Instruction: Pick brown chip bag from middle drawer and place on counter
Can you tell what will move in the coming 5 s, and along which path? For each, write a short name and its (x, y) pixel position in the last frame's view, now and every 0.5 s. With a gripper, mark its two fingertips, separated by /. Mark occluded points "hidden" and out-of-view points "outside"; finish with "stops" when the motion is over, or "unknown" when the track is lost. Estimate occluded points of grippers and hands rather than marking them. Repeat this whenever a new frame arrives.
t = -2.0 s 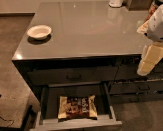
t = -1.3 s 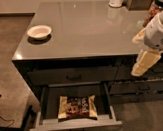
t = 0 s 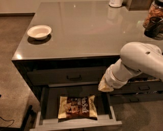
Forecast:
robot gripper with yellow fingers: (100, 90)/(99, 87) (98, 93)/(97, 90) (93, 102)/(92, 99) (86, 105)/(86, 103) (86, 106)/(86, 103) (85, 108)/(85, 102) (83, 112)/(84, 99) (83, 117)/(86, 95) (83, 119)/(85, 96) (82, 120)/(85, 96) (80, 118)/(84, 98)

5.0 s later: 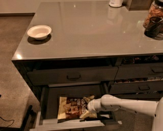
brown chip bag: (77, 108) (76, 109) (78, 108) (81, 107) (83, 103) (83, 97) (84, 94) (84, 91) (84, 86) (86, 78) (86, 68)
robot gripper with yellow fingers: (80, 118)/(84, 98) (80, 116)/(83, 100) (82, 112)/(84, 101) (84, 107)/(86, 101) (86, 101)/(87, 97) (87, 93)/(88, 90) (87, 90)/(88, 87) (87, 86)/(88, 83) (88, 80)/(89, 77) (89, 70)/(90, 68) (90, 60)/(91, 58)

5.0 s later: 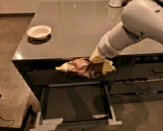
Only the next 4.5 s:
brown chip bag: (86, 68) (87, 61) (87, 54) (87, 45) (83, 34) (84, 34) (84, 39) (84, 43) stops
robot gripper with yellow fingers: (90, 60)/(91, 58) (90, 53)/(91, 50) (90, 45)/(91, 42) (89, 35)/(90, 33) (87, 24)/(88, 22) (88, 26)/(88, 23) (88, 31)/(89, 28) (89, 38)/(90, 34) (88, 41)/(90, 32) (88, 43)/(90, 31)

